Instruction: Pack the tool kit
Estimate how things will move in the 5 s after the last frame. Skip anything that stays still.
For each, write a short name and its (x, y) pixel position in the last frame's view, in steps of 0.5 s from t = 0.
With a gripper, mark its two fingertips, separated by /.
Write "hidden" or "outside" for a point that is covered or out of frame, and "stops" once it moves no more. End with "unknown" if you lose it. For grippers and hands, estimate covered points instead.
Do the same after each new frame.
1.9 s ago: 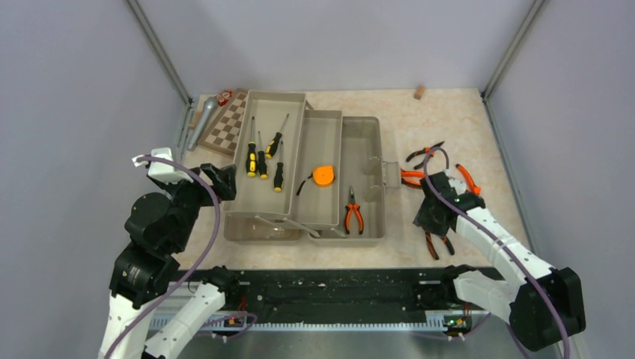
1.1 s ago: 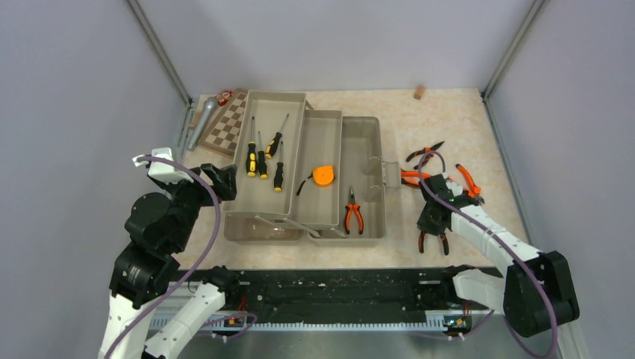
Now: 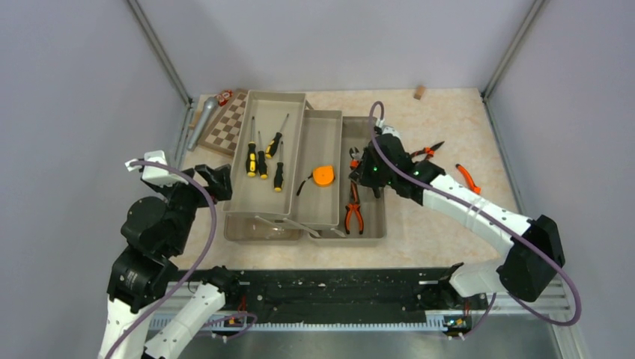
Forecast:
black and orange diagonal cutters: (362, 174) (360, 191) (356, 199) stops
black and orange needle-nose pliers: (425, 155) (425, 155) (425, 155) hidden (425, 155) (425, 154) (425, 154) (426, 127) (381, 147) (363, 160) (354, 172)
robot's left gripper: (194, 169)/(228, 164) (192, 171)/(226, 166) (190, 173)/(224, 168) (187, 174)/(222, 169) (186, 174)/(221, 169) (182, 175)/(218, 169) (180, 178)/(216, 171) (182, 174)/(218, 168) (189, 170)/(224, 165) stops
robot's right gripper: (352, 176)/(354, 176) (351, 192)/(353, 192) (345, 187)/(355, 191) (381, 158)/(396, 163) (424, 168)/(439, 176) (417, 162)/(426, 166) (424, 160)/(426, 161) (433, 133)/(436, 134) (385, 151)/(388, 150) (357, 168)/(360, 167) (353, 174)/(359, 173)

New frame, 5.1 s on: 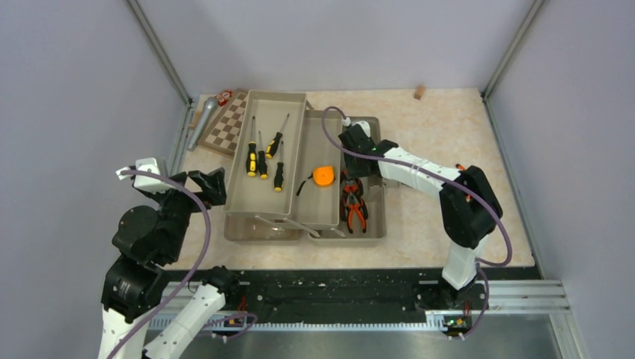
orange-handled cutting pliers: (465, 185) (465, 185) (465, 185) (465, 184) (464, 182) (454, 173) (413, 160) (360, 171) (352, 185) stops
robot's right gripper: (352, 173)/(360, 171) (407, 139)/(420, 142) (454, 176)/(464, 186) (459, 180)/(463, 193) (462, 190)/(462, 192) (474, 176)/(475, 177) (414, 153)/(415, 153) (368, 169)/(369, 169) (352, 182)/(353, 182) (348, 173)/(363, 169) (401, 152)/(419, 150)

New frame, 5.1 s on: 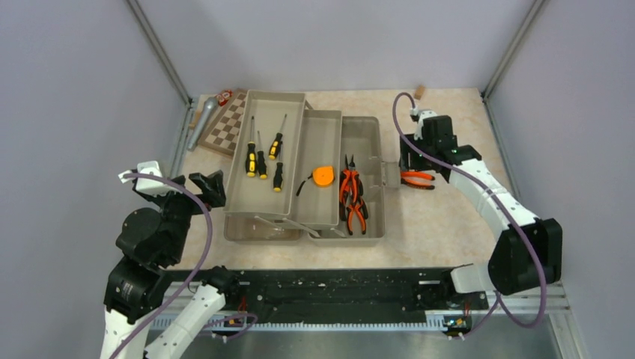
orange-handled combination pliers: (412, 178) (412, 179) (417, 180) (431, 183) (434, 179) (420, 170) (376, 161) (358, 169) (355, 171) (352, 172) (350, 174)
robot's left gripper: (184, 176)/(220, 170) (182, 176)/(217, 170) (182, 176)/(218, 170) (182, 176)/(218, 170) (183, 176)/(219, 170) (185, 175)/(220, 170) (186, 174)/(221, 170) (191, 175)/(225, 170) (208, 167)/(241, 162) (213, 163)/(244, 155) (218, 167)/(249, 155)
robot's right gripper: (402, 164)/(419, 161) (406, 177)/(420, 176) (407, 185)/(417, 185) (425, 186)/(429, 187) (427, 189)/(429, 190) (416, 164)/(419, 164) (363, 167)/(367, 168) (346, 171)/(348, 172) (341, 160)/(352, 163) (367, 151)/(384, 156) (394, 160)/(411, 166)

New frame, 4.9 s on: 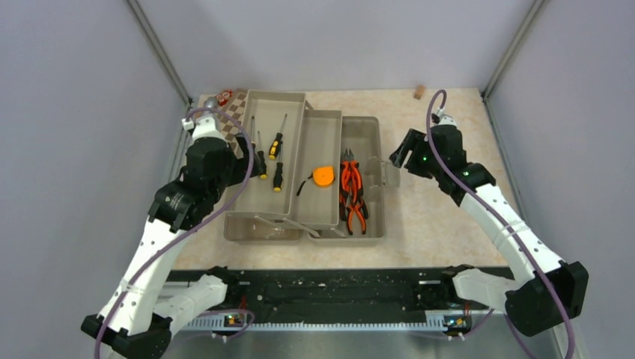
grey cantilever toolbox with translucent lid: (306, 170) (306, 170) (306, 170) (306, 170) (305, 169) (305, 167) (308, 165) (320, 159) (330, 158) (340, 162) (344, 168)
orange tape measure: (322, 176) (322, 176) (322, 176) (322, 176) (324, 175) (333, 174) (340, 173) (347, 173) hidden hidden hidden
robot's left gripper: (224, 168)/(256, 157) (179, 164)/(200, 142) (219, 187)/(233, 168) (234, 188)/(247, 174) (234, 181)/(238, 179) (230, 163)/(235, 162) (248, 144)/(253, 144) (287, 123)/(293, 125) (328, 130)/(333, 133) (379, 151)/(392, 163) (390, 149)/(415, 169)
robot's right gripper: (392, 156)/(410, 163) (389, 164)/(406, 170) (388, 166)/(404, 170) (390, 166)/(406, 171) (390, 169)/(406, 174) (393, 169)/(409, 174) (399, 179)/(415, 186) (393, 185)/(408, 190) (405, 184)/(419, 191) (410, 192)/(423, 201) (411, 192)/(424, 200)

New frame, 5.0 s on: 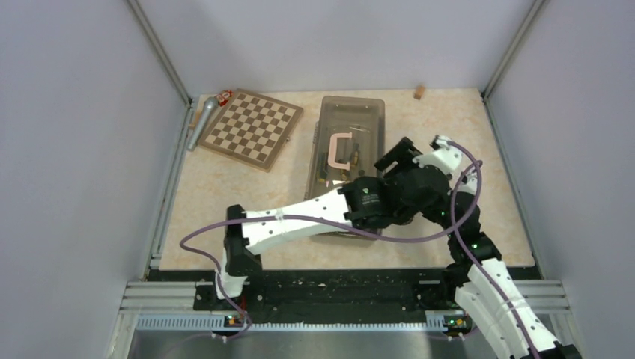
robot's left gripper: (391, 150)/(416, 170) (287, 130)/(321, 133) (288, 148)/(318, 145) (295, 157)/(323, 154) (295, 160)/(323, 157) stops
robot's right gripper: (411, 192)/(424, 200) (406, 177)/(420, 186) (403, 166)/(412, 177) (394, 164)/(401, 174) (387, 161)/(392, 168) (386, 166)/(390, 173) stops

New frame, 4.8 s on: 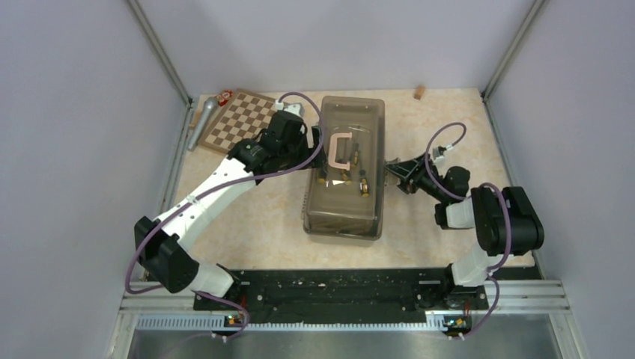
grey cantilever toolbox with translucent lid: (344, 168) (344, 168) (344, 168) (344, 169) (344, 169) (341, 169) (338, 169) (338, 169) (335, 168) stops
robot's right gripper: (385, 165)/(386, 173) (385, 166)/(387, 173) (385, 169)/(389, 175) (385, 171)/(389, 176) (386, 171)/(389, 176) (381, 169)/(385, 174) (379, 164)/(381, 167) (380, 170)/(382, 172) (376, 170)/(378, 171) (365, 194)/(367, 197) (377, 175)/(387, 180)

